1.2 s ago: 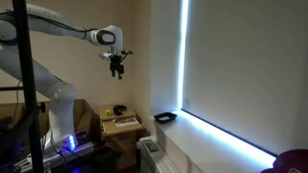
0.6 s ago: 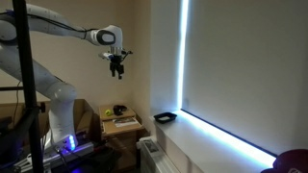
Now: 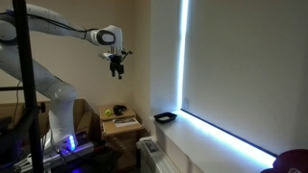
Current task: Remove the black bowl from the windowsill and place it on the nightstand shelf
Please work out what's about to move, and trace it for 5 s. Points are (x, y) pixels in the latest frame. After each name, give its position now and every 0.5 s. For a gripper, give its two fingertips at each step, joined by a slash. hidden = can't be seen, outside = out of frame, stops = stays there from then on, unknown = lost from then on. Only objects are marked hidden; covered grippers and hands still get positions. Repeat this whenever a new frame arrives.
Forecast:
gripper: (121, 79)/(114, 77) (133, 80)/(128, 78) (143, 86)/(141, 83) (145, 92)/(143, 89) (152, 105)/(153, 101) (152, 108)/(154, 104) (151, 112)/(154, 108) (158, 118)/(162, 115) (155, 121)/(159, 118) (157, 124)/(161, 120) (159, 124)/(162, 121)

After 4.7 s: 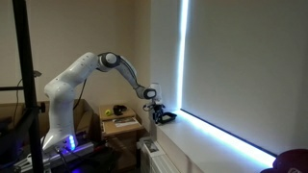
black bowl: (165, 118) (164, 117) (164, 117) (161, 117) (150, 119) (139, 117) (125, 111) (116, 111) (114, 114) (117, 119) (118, 122)
gripper: (157, 124)/(161, 121) (160, 123)/(161, 122) (161, 120)/(162, 120) (161, 116)/(161, 116) (154, 118)/(154, 117) (144, 115)/(143, 115) (132, 106)/(131, 106) (123, 111)/(123, 111) (120, 112)/(119, 111) (122, 116)/(122, 116) (123, 123)/(122, 122)

